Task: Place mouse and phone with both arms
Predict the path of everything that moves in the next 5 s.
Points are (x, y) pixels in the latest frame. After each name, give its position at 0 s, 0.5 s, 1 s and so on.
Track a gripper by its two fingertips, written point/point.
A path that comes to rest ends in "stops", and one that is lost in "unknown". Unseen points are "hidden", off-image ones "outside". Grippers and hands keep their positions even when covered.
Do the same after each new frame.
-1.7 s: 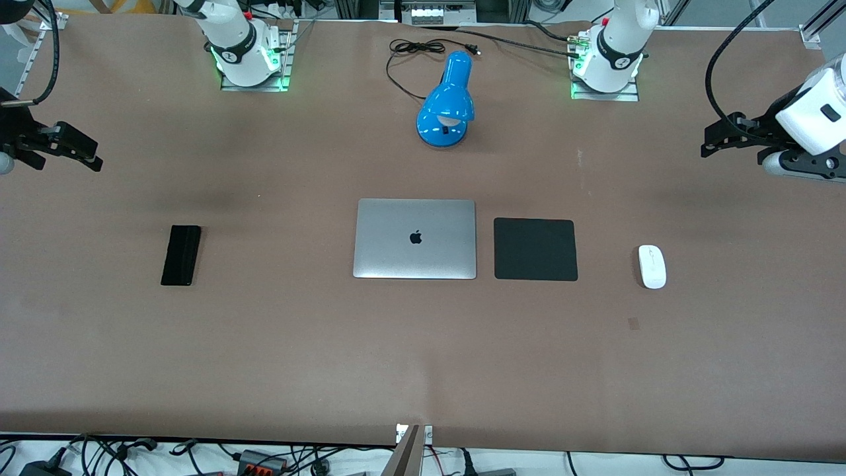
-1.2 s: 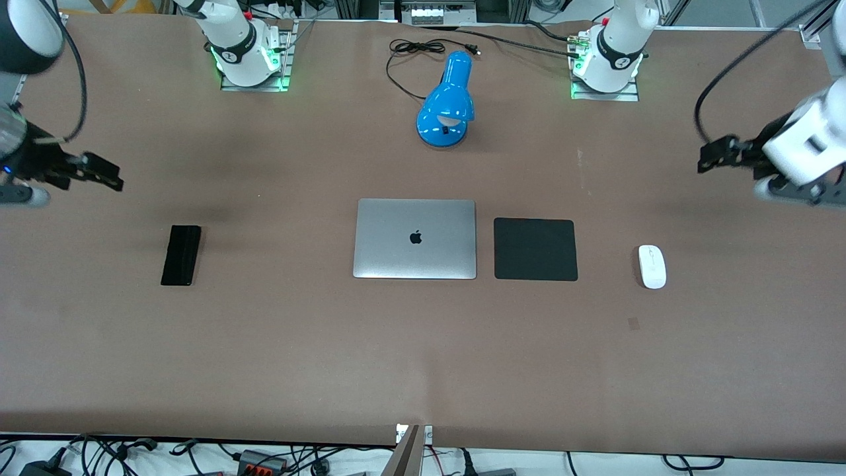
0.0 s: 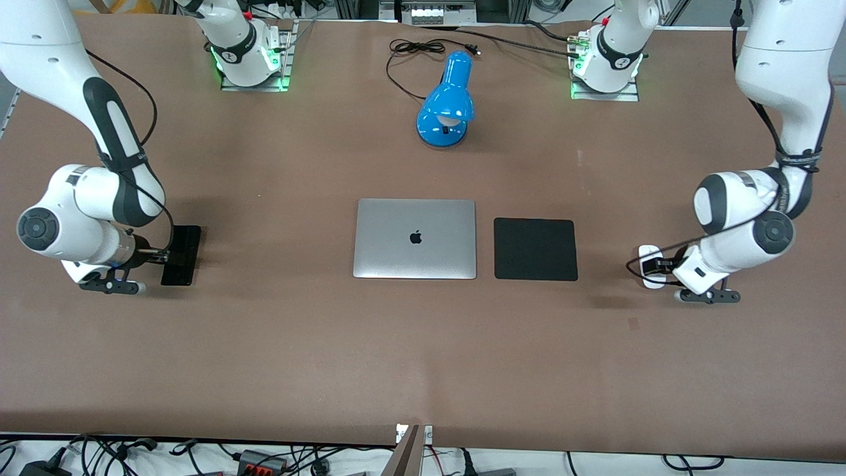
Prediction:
black phone: (181, 255) (181, 255) (181, 255) (181, 255) (183, 255) (192, 255) (235, 254) (278, 253) (304, 247) (321, 243) (324, 242)
white computer mouse: (652, 266) (652, 266) (652, 266) (654, 267) (660, 263) (665, 259) hidden hidden hidden (535, 251) (535, 251)
robot's left gripper: (647, 272)/(681, 273) (639, 267)/(673, 268) (636, 264)/(665, 265) (641, 265)/(663, 266) (657, 264)/(680, 264) (644, 254)/(669, 257) (570, 243)/(594, 245) (527, 248)/(550, 248) (522, 251)/(544, 250) (522, 251)/(555, 248) (557, 250)/(596, 243)
robot's right gripper: (147, 257)/(181, 261) (164, 258)/(196, 262) (164, 255)/(196, 259) (163, 254)/(195, 259) (168, 252)/(195, 256) (172, 255)/(199, 258) (212, 260)/(241, 259) (262, 252)/(290, 252) (290, 245)/(318, 245) (307, 241)/(334, 242) (305, 243)/(339, 244)

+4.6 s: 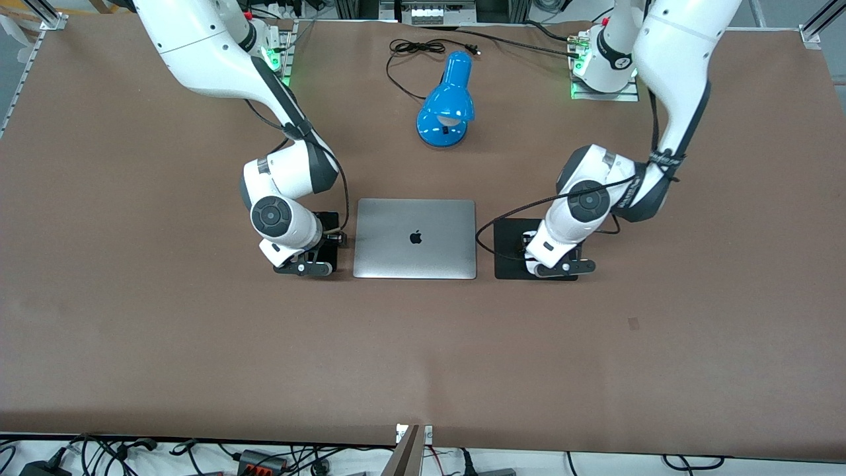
robot's left gripper: (526, 249)/(560, 246) (564, 251)/(604, 245) (622, 252)/(667, 247) (669, 244)/(718, 236) (721, 206)/(771, 199) (695, 174)/(747, 171) (696, 167)/(750, 166) (712, 161)/(765, 160) (696, 155)/(748, 156) (695, 159)/(747, 160) (675, 177)/(726, 180)
robot's right gripper: (308, 240)/(335, 242) (303, 245)/(337, 246) (261, 242)/(301, 245) (192, 248)/(237, 253) (124, 238)/(172, 243) (51, 233)/(102, 236) (41, 214)/(94, 216) (33, 209)/(87, 212) (23, 208)/(78, 210) (37, 196)/(91, 196) (48, 175)/(99, 175)

